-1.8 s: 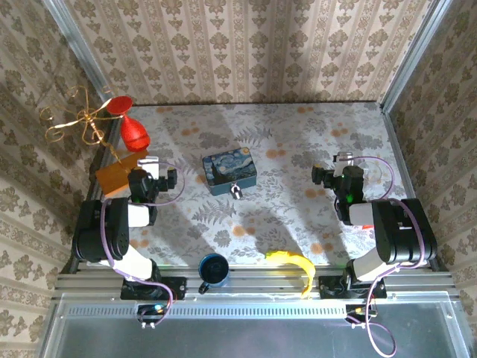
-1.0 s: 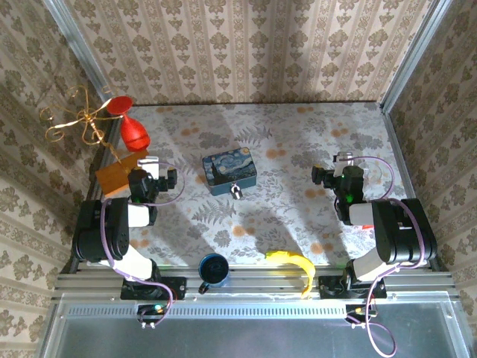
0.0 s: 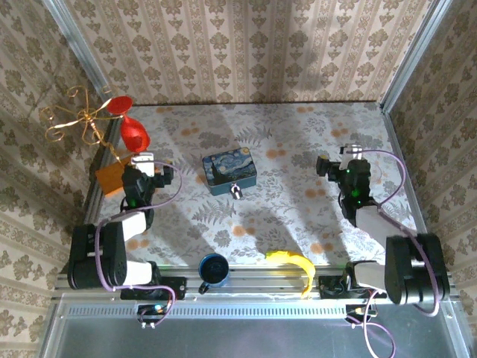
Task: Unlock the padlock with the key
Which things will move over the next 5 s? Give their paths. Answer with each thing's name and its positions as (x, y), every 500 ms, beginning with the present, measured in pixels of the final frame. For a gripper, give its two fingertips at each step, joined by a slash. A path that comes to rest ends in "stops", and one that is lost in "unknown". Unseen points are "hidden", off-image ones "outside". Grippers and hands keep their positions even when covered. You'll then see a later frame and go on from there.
robot's left gripper: (140, 161)/(166, 161) (151, 157)/(179, 157) (163, 164)/(188, 163) (164, 166)/(190, 165) (167, 166)/(192, 166) (167, 166)/(192, 165) (163, 164)/(189, 163) (159, 164)/(185, 163) stops
robot's right gripper: (324, 157)/(351, 158) (327, 176)/(354, 187) (332, 212)/(347, 221) (331, 232)/(338, 239) (333, 230)/(341, 237) (331, 226)/(338, 233) (332, 224)/(342, 236) (328, 219)/(336, 231) (314, 209)/(320, 216) (285, 196)/(293, 199) (279, 197)/(292, 202)

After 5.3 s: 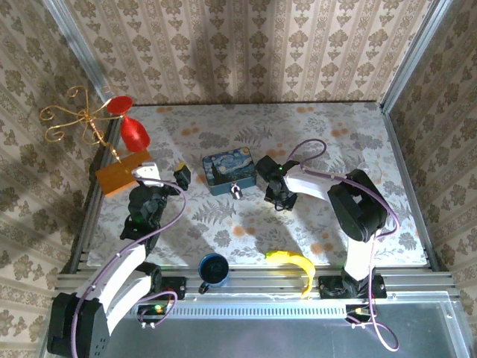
small silver key: hidden hidden hidden hidden hidden hidden (245, 166) (240, 162) (236, 160) stops
robot's left gripper: (156, 164)/(182, 162) (156, 165)/(182, 162) (156, 165)/(182, 162) (157, 165)/(182, 162) (156, 164)/(181, 160) (162, 162)/(184, 154) (188, 149)/(205, 152) (222, 156)/(232, 173) (230, 156)/(238, 169) (232, 153)/(234, 168) (239, 160)/(238, 170)
robot's right gripper: (275, 200)/(287, 205) (279, 203)/(286, 206) (279, 205)/(286, 209) (280, 206)/(286, 209) (287, 206)/(287, 206) (276, 177)/(276, 177) (256, 167)/(256, 167) (241, 158)/(241, 158) (236, 155)/(236, 155) (234, 159)/(234, 159) (233, 161)/(233, 161)

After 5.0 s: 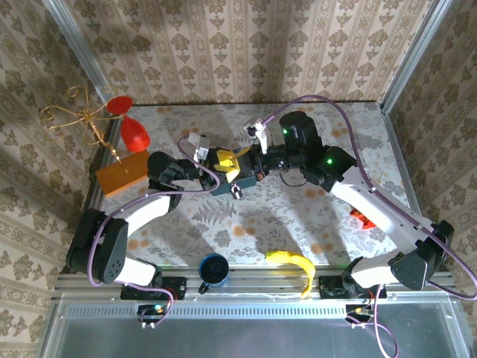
small silver key: (234, 161) (235, 161) (237, 163) (238, 167) (237, 163) (243, 159) (249, 155) stops
robot's left gripper: (239, 160)/(238, 170) (239, 165)/(239, 167) (237, 164)/(237, 164) (232, 167)/(232, 167) (235, 162)/(235, 162) (235, 154)/(235, 154) (246, 151)/(246, 151) (247, 154)/(247, 154) (244, 153)/(244, 153) stops
robot's right gripper: (233, 161)/(233, 161) (237, 160)/(237, 160) (237, 159)/(238, 159) (253, 143)/(261, 141) (248, 159)/(254, 161) (240, 159)/(247, 163) (252, 157)/(260, 160) (249, 153)/(253, 154) (248, 155)/(251, 156) stops

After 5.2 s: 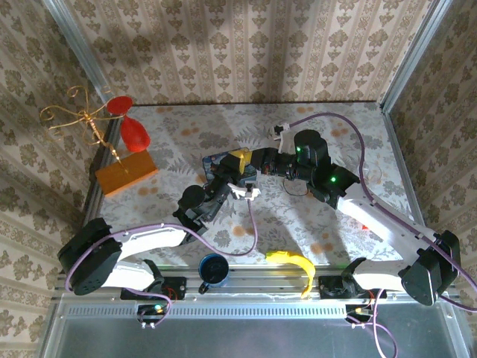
small silver key: (246, 156) (244, 155) (246, 151) (241, 148) (235, 144) (233, 142) (231, 140) (230, 140) (227, 144) (230, 153) (237, 162)
robot's left gripper: (243, 152)/(243, 152) (237, 152)/(242, 160) (211, 152)/(228, 170) (205, 141)/(214, 144) (220, 141)/(226, 143) (224, 140)/(228, 141) (226, 137)/(228, 138) (227, 136)/(227, 136) (225, 141)/(225, 141) (229, 151)/(230, 151) (236, 156)/(236, 156)
robot's right gripper: (247, 157)/(247, 157) (246, 155)/(246, 155) (250, 148)/(250, 148) (248, 145)/(248, 145) (240, 142)/(240, 142) (238, 140)/(238, 140) (236, 138)/(236, 138) (235, 138)/(235, 138) (237, 143)/(238, 145) (260, 157)/(266, 153) (244, 168)/(249, 161)

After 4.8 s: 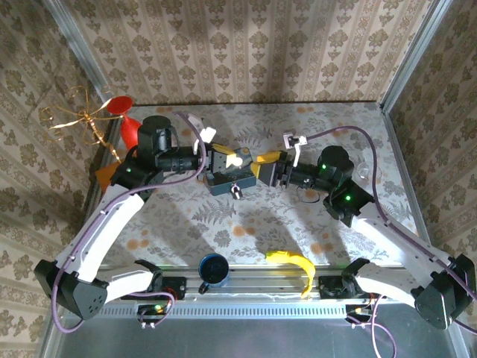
small silver key: (236, 161) (238, 161) (238, 160) (239, 160) (242, 159) (256, 164) (265, 183) hidden hidden hidden hidden
robot's left gripper: (235, 156)/(235, 156) (237, 156)/(237, 156) (237, 152)/(237, 152) (237, 154)/(237, 154) (233, 147)/(236, 154) (203, 145)/(226, 149) (203, 179)/(228, 176) (213, 191)/(236, 189) (225, 190)/(244, 188) (229, 187)/(243, 186) (230, 186)/(243, 185)
robot's right gripper: (252, 166)/(257, 159) (238, 166)/(242, 159) (237, 166)/(239, 162) (238, 164)/(240, 161) (242, 157)/(242, 157) (259, 163)/(259, 163) (270, 187)/(270, 187) (278, 192)/(278, 192) (283, 192)/(283, 192) stops

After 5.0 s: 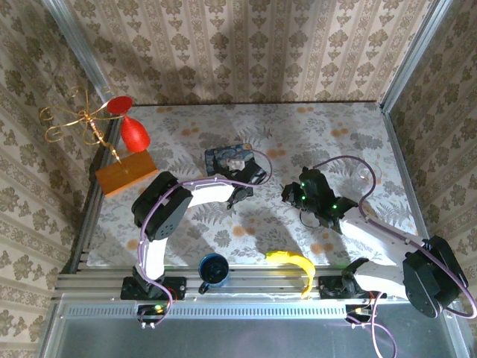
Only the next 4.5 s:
small silver key: hidden hidden hidden hidden (272, 200) (268, 199) (264, 195) (260, 191) (259, 189) (258, 186)
robot's left gripper: (230, 186)/(243, 185) (230, 181)/(239, 180) (231, 180)/(238, 180) (235, 179)/(242, 179) (243, 181)/(250, 179) (246, 179)/(252, 175) (250, 180)/(256, 176) stops
robot's right gripper: (285, 191)/(285, 191) (285, 191)/(285, 191) (285, 190)/(285, 190) (281, 195)/(281, 195) (276, 200)/(276, 200) (271, 201)/(271, 201) (267, 197)/(267, 197) (263, 191)/(263, 191) (263, 189)/(263, 189) (262, 187)/(262, 187)

